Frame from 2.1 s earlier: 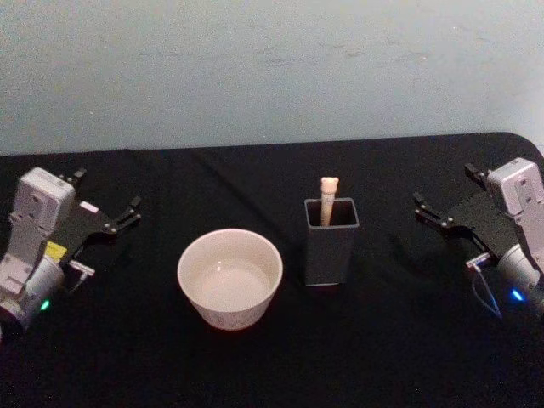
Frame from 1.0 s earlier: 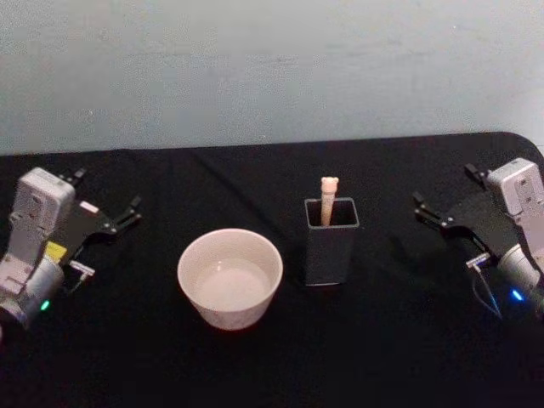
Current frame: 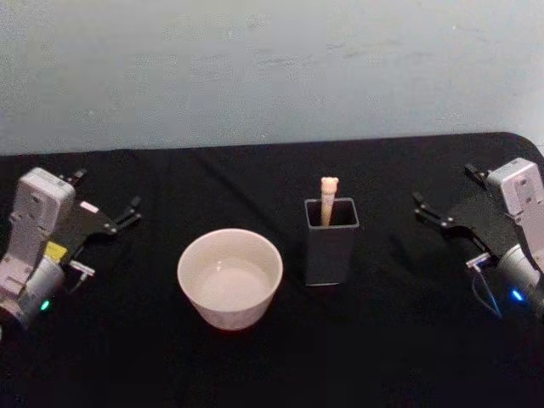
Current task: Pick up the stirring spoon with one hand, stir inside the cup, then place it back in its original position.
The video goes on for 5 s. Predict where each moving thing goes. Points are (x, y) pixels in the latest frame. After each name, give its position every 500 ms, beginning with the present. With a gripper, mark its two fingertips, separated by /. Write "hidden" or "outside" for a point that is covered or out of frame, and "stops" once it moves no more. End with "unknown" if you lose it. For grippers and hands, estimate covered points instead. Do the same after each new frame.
metal spoon with bear handle: (326, 225) (326, 225) (326, 225) (326, 225) (326, 225) (326, 225) (326, 225) (325, 225) (326, 221) (329, 214) (334, 202)
robot's right gripper: (420, 197)/(469, 170) (412, 196)/(459, 169) (377, 205)/(412, 175) (336, 202)/(361, 168) (316, 202)/(338, 168) (308, 212)/(328, 176) (309, 211)/(328, 177) (312, 203)/(324, 183) (318, 197)/(322, 190) (319, 194)/(323, 186) (330, 168)/(335, 160)

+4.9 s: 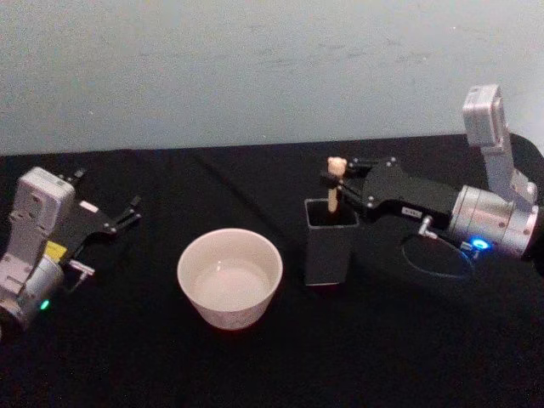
metal spoon with bear handle: (332, 209) (343, 173) (336, 158) (290, 186) (255, 215) (244, 231) (238, 241) (233, 246) (239, 254) (245, 261) (246, 256)
robot's right gripper: (325, 177)/(331, 169) (342, 138)/(348, 129) (335, 124)/(342, 114) (266, 157)/(273, 146) (243, 188)/(249, 177) (231, 204)/(237, 194) (224, 215)/(230, 206) (217, 221)/(223, 211) (236, 214)/(242, 205) (239, 231)/(244, 221) (206, 247)/(212, 236)

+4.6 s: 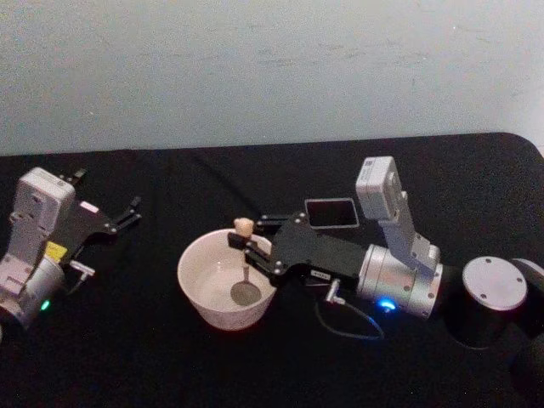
metal spoon with bear handle: (246, 263) (246, 254) (247, 246) (247, 238) (243, 259) (216, 265) (224, 239) (239, 235) (252, 246) (224, 269) (235, 254)
robot's right gripper: (234, 236)/(239, 226) (203, 245)/(208, 235) (206, 215)/(212, 205) (236, 209)/(242, 201) (234, 230)/(240, 220) (203, 238)/(209, 228) (211, 212)/(217, 203) (229, 206)/(235, 197) (242, 217)/(248, 208) (213, 244)/(218, 234) (205, 215)/(211, 206)

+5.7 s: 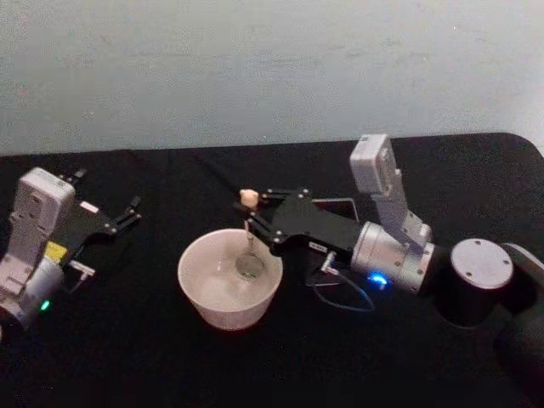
metal spoon with bear handle: (249, 235) (245, 261) (216, 254) (228, 235) (242, 214) (265, 191) (300, 166) (329, 159) (333, 184) (337, 206) (337, 215)
robot's right gripper: (239, 206)/(246, 197) (235, 233)/(240, 224) (204, 227)/(210, 218) (217, 205)/(223, 197) (228, 195)/(235, 186) (257, 157)/(264, 147) (299, 134)/(306, 124) (331, 125)/(338, 115) (336, 148)/(343, 138) (334, 175)/(341, 167) (335, 187)/(343, 180)

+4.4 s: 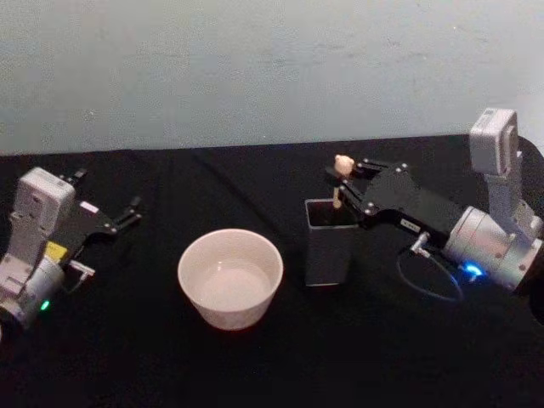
metal spoon with bear handle: (337, 205) (337, 213) (338, 221) (340, 224) stops
robot's right gripper: (332, 172)/(339, 164) (335, 185)/(342, 179) (337, 190)/(345, 184) (336, 199)/(344, 193) (331, 200)/(346, 189) (321, 206)/(355, 182) (330, 165)/(373, 136) (388, 147)/(439, 129) (377, 196)/(423, 178) (378, 193)/(424, 175) (378, 192)/(425, 174)

